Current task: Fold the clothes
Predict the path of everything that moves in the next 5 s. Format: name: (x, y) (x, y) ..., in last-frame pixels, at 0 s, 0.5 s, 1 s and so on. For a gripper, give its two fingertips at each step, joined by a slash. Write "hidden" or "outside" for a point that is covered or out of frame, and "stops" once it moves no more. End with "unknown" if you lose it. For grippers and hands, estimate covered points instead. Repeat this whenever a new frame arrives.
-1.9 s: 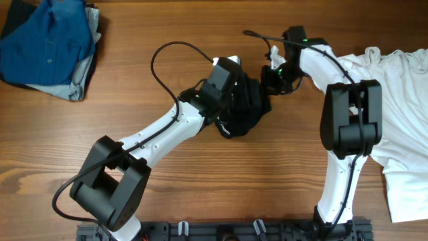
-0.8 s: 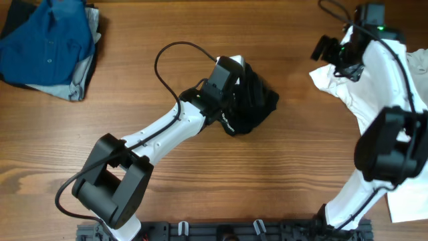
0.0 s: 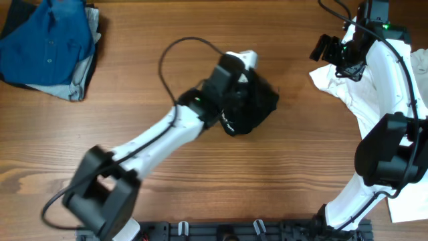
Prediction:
black shirt with white logo: (247, 101) (247, 101) (247, 101) (248, 101) (248, 101) (248, 101) (248, 102) (248, 102) (249, 102) (238, 107) (207, 104)
robot's left gripper: (263, 87)/(264, 86) (239, 107)/(239, 107) (231, 114)/(231, 114) (244, 110)/(244, 110) (262, 114)/(263, 114) (256, 123)/(260, 123) (254, 117)/(265, 115) (261, 102)/(264, 102) (248, 97)/(248, 97) (236, 107)/(236, 107) (194, 100)/(194, 100)
robot's right gripper: (312, 57)/(340, 72) (310, 57)/(337, 72) (308, 58)/(335, 72) (307, 58)/(334, 72) (306, 58)/(333, 72) (306, 58)/(332, 73) (306, 59)/(332, 74) (306, 59)/(332, 74) (305, 62)/(331, 77) stops

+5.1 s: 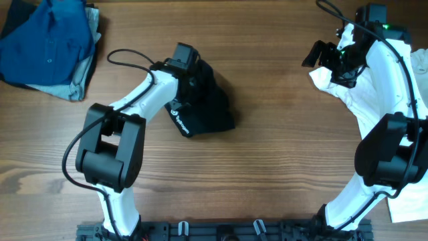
black shirt with white logo: (199, 102) (193, 103) (194, 107) (196, 112) (193, 110) (193, 110) (190, 111) (185, 112) (184, 111) (183, 111) (174, 105)
robot's left gripper: (189, 100)/(189, 100) (176, 104)/(189, 95) (184, 110)/(203, 99) (199, 107)/(219, 96) (194, 118)/(220, 111) (195, 112)/(221, 108) (191, 118)/(219, 121) (187, 120)/(208, 123) (193, 121)/(194, 121) (193, 121)/(194, 121) (189, 110)/(190, 110)

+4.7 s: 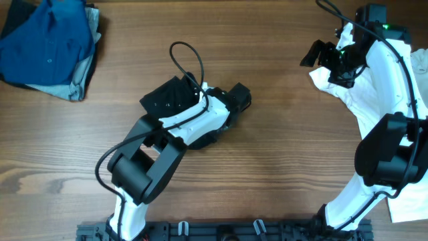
black shirt with white logo: (182, 111) (167, 99) (146, 86) (94, 79) (45, 77) (43, 80) (44, 60) (43, 50) stops
robot's left gripper: (191, 120)/(192, 121) (180, 100)/(181, 100) (144, 92)/(145, 91) (91, 74)/(92, 73) (35, 78)/(35, 76) (49, 87)/(49, 86) (45, 61)/(45, 60) (30, 45)/(31, 44) (41, 53)/(41, 52) (47, 47)/(47, 46) (47, 49)/(52, 35)
robot's right gripper: (302, 64)/(328, 80) (302, 65)/(328, 80) (302, 65)/(328, 80) (290, 68)/(317, 82) (262, 79)/(291, 89) (254, 83)/(283, 92) (254, 84)/(283, 93) (254, 85)/(283, 94) (255, 87)/(284, 96) (255, 92)/(284, 101) (254, 91)/(284, 101)

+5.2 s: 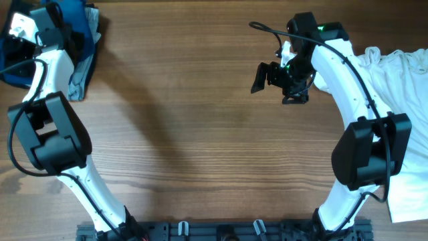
robot's left gripper: (44, 47)/(52, 22) (44, 36)/(53, 8) (36, 9)/outside outside (56, 10)/(56, 10) (38, 31)/(38, 31) (49, 32)/(49, 32) (41, 6)/(41, 6) outside outside outside
robot's right gripper: (254, 91)/(283, 102) (253, 91)/(282, 101) (253, 92)/(282, 103) (252, 91)/(281, 101) (251, 91)/(280, 101) (251, 92)/(279, 103) (250, 93)/(278, 104) (252, 92)/(281, 102) (251, 65)/(279, 63) (271, 30)/(309, 12) (337, 65)/(403, 31)

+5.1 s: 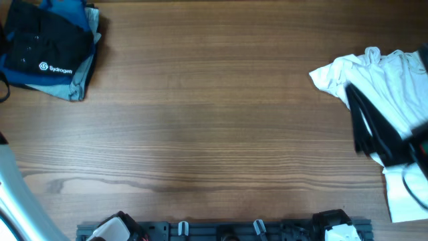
robot's left gripper: outside outside outside (15, 76)/(55, 85) (38, 78)/(105, 108) (55, 91)/(113, 112) (41, 118)/(105, 131) (68, 122)/(119, 126) (113, 131)/(147, 132) (119, 141)/(152, 142) (117, 142)/(151, 142)
robot's right gripper: (352, 81)/(423, 46) (350, 116)/(421, 73) (337, 128)/(398, 89) (325, 149)/(376, 116) (320, 168)/(366, 137) stops

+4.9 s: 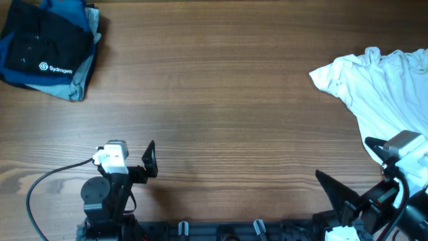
robot's left gripper: (117, 142)/(151, 142) (117, 142)/(151, 142) (116, 140)/(150, 140) (113, 124)/(150, 129) (119, 126)/(154, 131) (123, 129)/(156, 133) (124, 123)/(157, 130) (127, 129)/(159, 134) (127, 129)/(159, 134) (126, 128)/(159, 134) (123, 126)/(157, 132)
robot's right gripper: (320, 168)/(366, 138) (320, 168)/(366, 138) (327, 144)/(380, 109) (320, 87)/(388, 48) (272, 142)/(301, 112) (261, 164)/(281, 136) (265, 159)/(288, 132) stops

